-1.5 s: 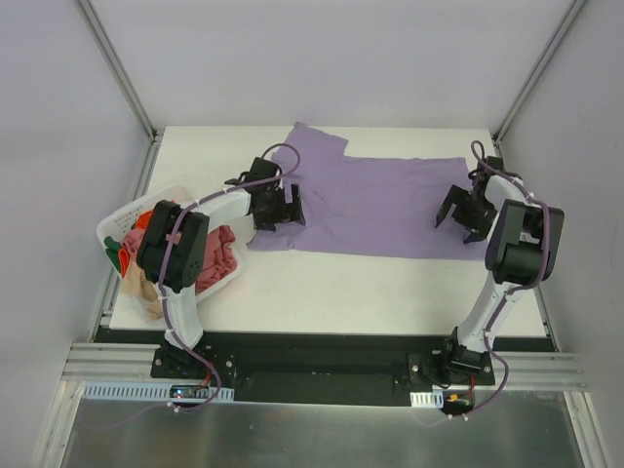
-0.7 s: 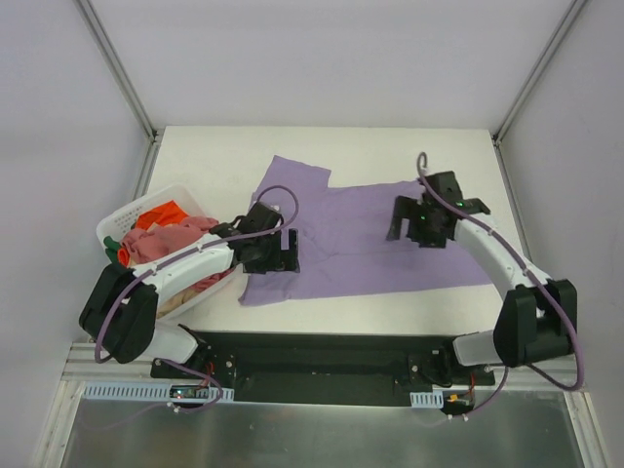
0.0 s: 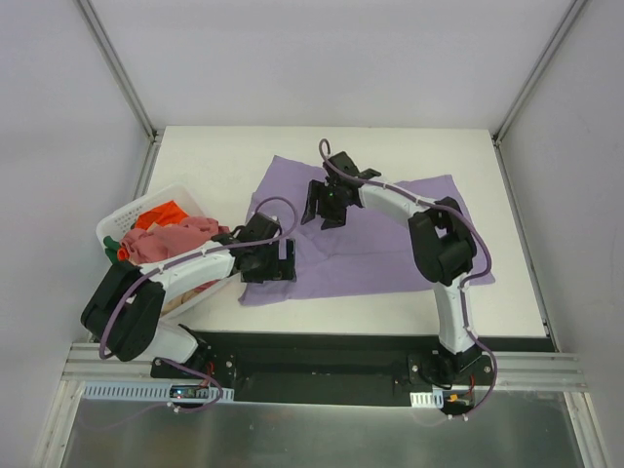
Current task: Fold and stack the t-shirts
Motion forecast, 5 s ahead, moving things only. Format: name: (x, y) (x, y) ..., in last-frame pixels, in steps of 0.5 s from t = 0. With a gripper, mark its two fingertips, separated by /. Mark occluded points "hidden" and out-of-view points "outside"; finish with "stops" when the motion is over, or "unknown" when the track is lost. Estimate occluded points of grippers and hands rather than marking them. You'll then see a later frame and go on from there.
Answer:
purple t-shirt: (361, 239) (361, 239) (361, 239) (361, 239) (361, 239) (360, 240) (359, 248) (359, 258) (362, 262) stops
robot's left gripper: (264, 279)/(295, 278) (263, 281)/(294, 280) (263, 281)/(294, 280) (263, 281)/(295, 280) (282, 249)/(313, 249) (290, 250)/(321, 251) (284, 269)/(315, 271) (280, 276)/(312, 277) (278, 282)/(309, 281) (275, 284)/(307, 282) (284, 186)/(317, 181)
robot's right gripper: (304, 223)/(322, 227) (310, 232)/(313, 232) (311, 215)/(311, 215) (312, 206)/(342, 207) (401, 231)/(431, 244) (404, 246)/(428, 263) (406, 265)/(430, 283) (409, 282)/(433, 303) (409, 282)/(434, 303) (413, 281)/(439, 300) (434, 229)/(463, 247)

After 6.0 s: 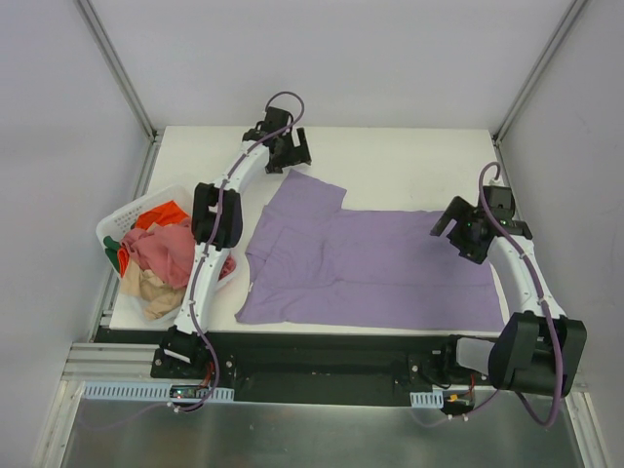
robot's left gripper: (283, 171)/(310, 162) (287, 174)/(307, 169) (286, 179)/(300, 177) (288, 181)/(290, 181) (288, 181)/(289, 181) (290, 181)/(291, 181) (291, 181)/(291, 181) (291, 181)/(291, 180) (292, 181)/(293, 181) (301, 190)/(301, 190) (283, 209)/(284, 209)
robot's right gripper: (433, 233)/(460, 252) (431, 233)/(458, 252) (428, 234)/(454, 254) (430, 235)/(455, 254) (438, 220)/(463, 240) (458, 189)/(483, 204) (461, 206)/(479, 214) (472, 211)/(474, 212) (462, 209)/(462, 209) (463, 207)/(463, 207) (478, 224)/(478, 224)

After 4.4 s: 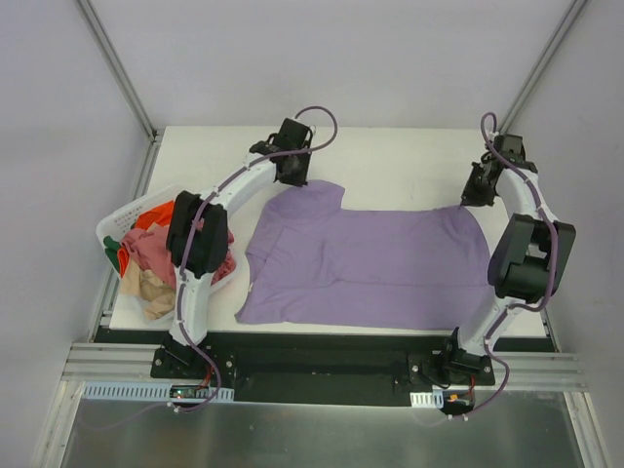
purple t-shirt: (366, 264) (369, 269) (370, 271) (371, 277) (373, 282) stops
robot's left gripper: (301, 184)/(302, 184) (286, 210)/(286, 210) (276, 208)/(277, 208) (269, 231)/(269, 230) (270, 256)/(271, 255) (271, 269)/(271, 269) (270, 274)/(271, 274) (268, 265)/(268, 264) stops
robot's right gripper: (464, 203)/(464, 203) (475, 225)/(475, 225) (487, 223)/(487, 223) (489, 221)/(489, 221) (490, 222)/(490, 222) (487, 233)/(498, 237) (431, 224)/(461, 234) (321, 302)/(335, 287) (315, 304)/(324, 289) stops

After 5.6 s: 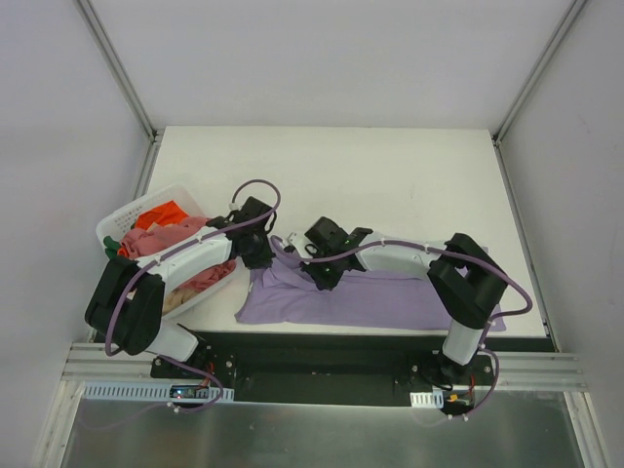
purple t-shirt: (371, 284) (371, 284) (371, 284) (371, 284) (371, 284) (377, 270) (369, 257) (358, 255) (356, 255) (344, 244) (330, 230)
robot's left gripper: (269, 264)/(270, 264) (275, 267)/(276, 267) (281, 288)/(281, 288) (272, 304)/(294, 305) (282, 278)/(309, 280) (291, 271)/(319, 261) (323, 176)/(344, 161) (326, 164)/(345, 148) (340, 219)/(370, 214) (325, 214)/(354, 207) (309, 192)/(337, 185)
robot's right gripper: (319, 288)/(319, 288) (328, 286)/(328, 286) (339, 288)/(340, 288) (356, 307)/(361, 299) (369, 254)/(403, 244) (388, 252)/(419, 259) (358, 269)/(387, 273) (345, 278)/(375, 275) (356, 296)/(386, 294) (346, 303)/(374, 301) (325, 277)/(352, 276)

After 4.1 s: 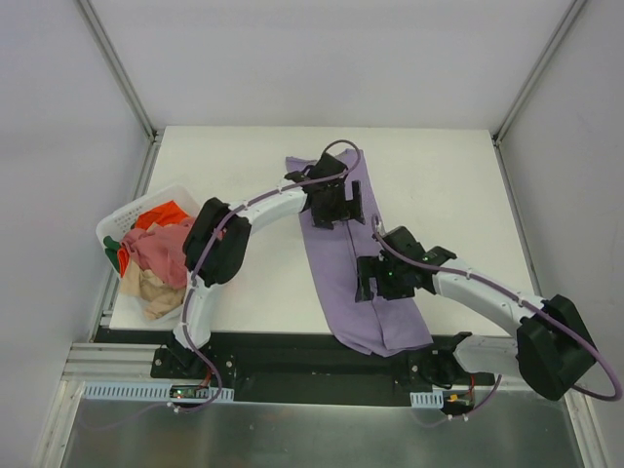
purple t-shirt: (356, 255) (341, 241) (330, 230) (330, 230) (330, 230) (330, 230) (331, 232) (333, 238) (332, 234) (331, 215) (331, 206)
robot's left gripper: (334, 226)/(363, 221) (324, 208)/(353, 200) (309, 192)/(337, 186) (288, 258)/(322, 259) (267, 323)/(294, 322) (279, 324)/(286, 324) (294, 326)/(295, 326) (291, 333)/(292, 333) (296, 324)/(297, 324) (300, 244)/(301, 244) (296, 208)/(297, 207)
robot's right gripper: (357, 300)/(386, 298) (341, 299)/(368, 298) (327, 275)/(354, 273) (357, 304)/(385, 298) (357, 318)/(382, 319) (366, 318)/(381, 319) (374, 320)/(375, 320) (377, 329)/(377, 329) (367, 325)/(367, 325) (365, 248)/(365, 248) (366, 211)/(366, 211)

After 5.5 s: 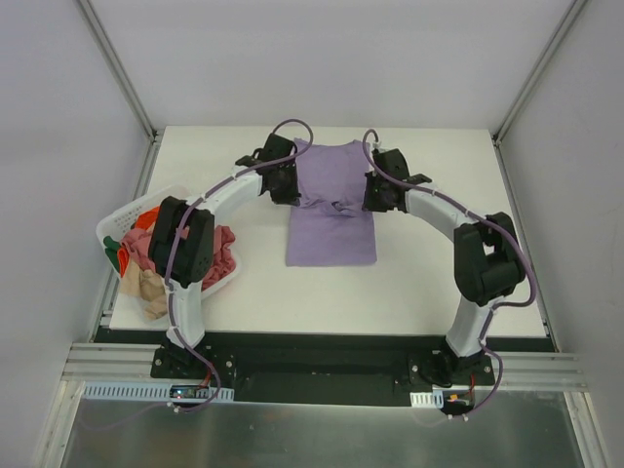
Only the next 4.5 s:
purple t-shirt: (331, 204) (331, 204) (331, 204) (331, 204) (331, 204) (331, 204) (331, 220) (327, 232) (322, 244) (319, 253)
robot's left gripper: (298, 202)/(299, 202) (283, 207)/(312, 202) (265, 245)/(295, 237) (279, 263)/(295, 256) (294, 261)/(294, 261) (293, 261)/(294, 261) (285, 262)/(286, 261) (269, 258)/(270, 258) (268, 247)/(268, 247) (270, 218)/(271, 218)
robot's right gripper: (365, 207)/(365, 207) (352, 205)/(380, 209) (362, 243)/(389, 252) (358, 247)/(381, 262) (358, 247)/(375, 262) (365, 257)/(371, 263) (366, 280)/(366, 280) (365, 290)/(365, 290) (366, 268)/(366, 268) (367, 235)/(367, 235)

